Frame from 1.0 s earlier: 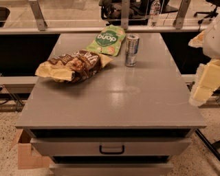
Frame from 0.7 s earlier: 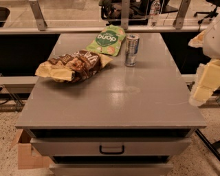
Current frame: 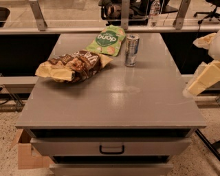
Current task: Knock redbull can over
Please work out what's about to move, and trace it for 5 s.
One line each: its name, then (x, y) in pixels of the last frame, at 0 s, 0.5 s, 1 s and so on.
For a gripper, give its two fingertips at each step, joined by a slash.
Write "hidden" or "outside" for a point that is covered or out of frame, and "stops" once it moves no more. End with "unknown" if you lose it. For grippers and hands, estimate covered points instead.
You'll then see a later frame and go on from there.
silver and blue Red Bull can: (132, 50) (132, 50) (132, 50) (132, 50) (132, 50) (132, 50) (132, 50) (130, 51) (123, 53) (123, 47) (123, 49)
white robot gripper with yellow fingers: (185, 95)/(194, 43) (172, 80)/(194, 39) (163, 68)/(187, 33) (158, 67)/(183, 33) (150, 68)/(174, 36) (140, 69)/(162, 39) (130, 69)/(150, 43) (121, 65)/(136, 46) (117, 58)/(126, 48) (119, 56)/(125, 41) (124, 62)/(125, 42)

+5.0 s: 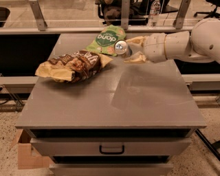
silver and blue Red Bull can: (123, 49) (127, 60) (130, 65) (131, 67) (127, 66) (124, 65) (111, 59) (108, 67) (115, 78) (112, 76) (108, 75)
white robot gripper with yellow fingers: (124, 62)/(125, 42) (130, 70)/(124, 52) (133, 74)/(126, 57) (132, 76)/(126, 59) (130, 75)/(122, 58) (127, 74)/(119, 57) (116, 67)/(107, 51) (113, 68)/(97, 41) (120, 71)/(96, 26) (119, 68)/(105, 21) (118, 65)/(114, 16)

